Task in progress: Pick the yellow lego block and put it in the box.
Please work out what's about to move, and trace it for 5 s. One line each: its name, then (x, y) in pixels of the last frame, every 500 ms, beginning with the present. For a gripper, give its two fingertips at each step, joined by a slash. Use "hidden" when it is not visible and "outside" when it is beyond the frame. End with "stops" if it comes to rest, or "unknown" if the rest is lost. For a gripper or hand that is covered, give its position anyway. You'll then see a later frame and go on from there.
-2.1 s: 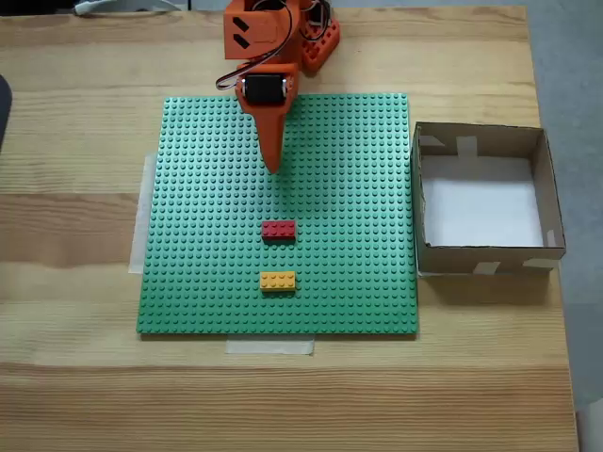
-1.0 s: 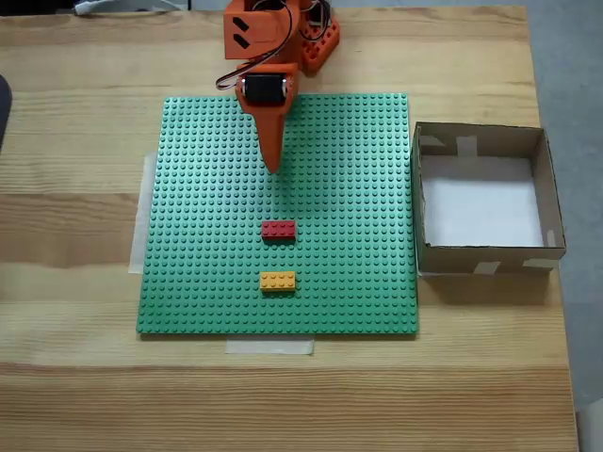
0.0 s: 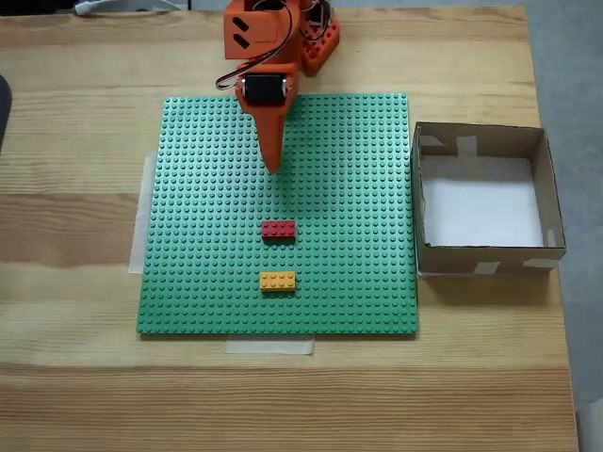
orange robot gripper: (272, 171)/(272, 168) (272, 171)/(272, 168) (273, 171)/(273, 168) (275, 170)/(275, 166) (274, 156)/(274, 152) (271, 175)/(271, 168) (269, 222)/(269, 209) (270, 263)/(269, 244) (278, 278)/(277, 254) (277, 285)/(276, 259) (271, 289)/(271, 262)

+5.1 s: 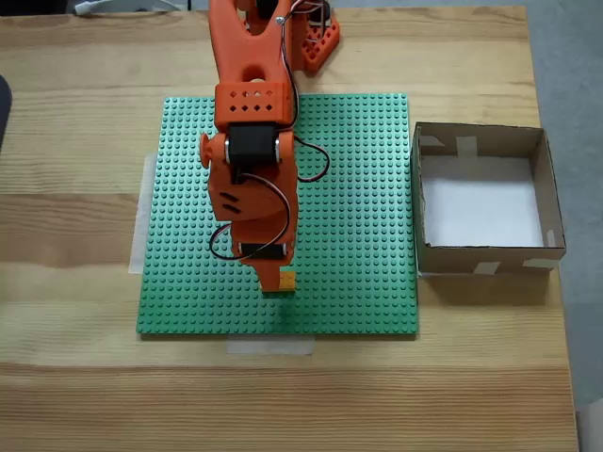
yellow lego block: (277, 282) (277, 282) (277, 281) (281, 271) (300, 234) (320, 197) (374, 163) (467, 141) (500, 152) (500, 184) (490, 207)
orange robot gripper: (270, 290)/(270, 263) (270, 295)/(271, 267) (270, 296)/(271, 270) (274, 284)/(275, 263) (295, 246)/(295, 225) (316, 209)/(314, 188) (372, 174)/(367, 155) (471, 150)/(458, 134) (506, 162)/(490, 147) (507, 194)/(491, 178) (497, 218)/(482, 202)

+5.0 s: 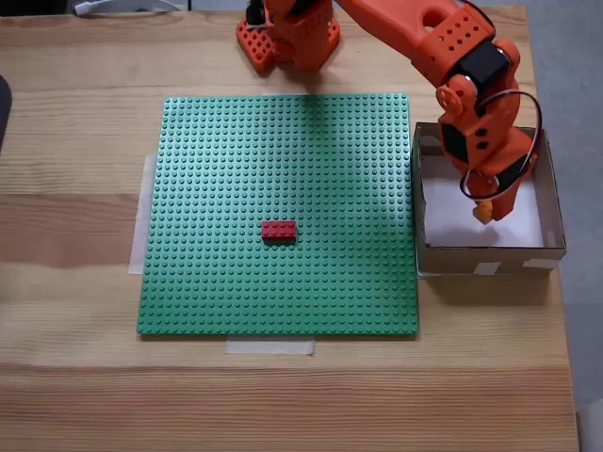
yellow lego block: (490, 207) (495, 207) (499, 225) stops
orange robot gripper: (497, 218)/(482, 202) (501, 219)/(486, 202) (511, 224)/(488, 204) (509, 223)/(486, 202) (508, 214)/(486, 197) (499, 210)/(480, 196) (447, 232)/(435, 216) (368, 223)/(364, 210) (319, 203)/(318, 194) (279, 183)/(279, 177) (272, 174)/(272, 169)

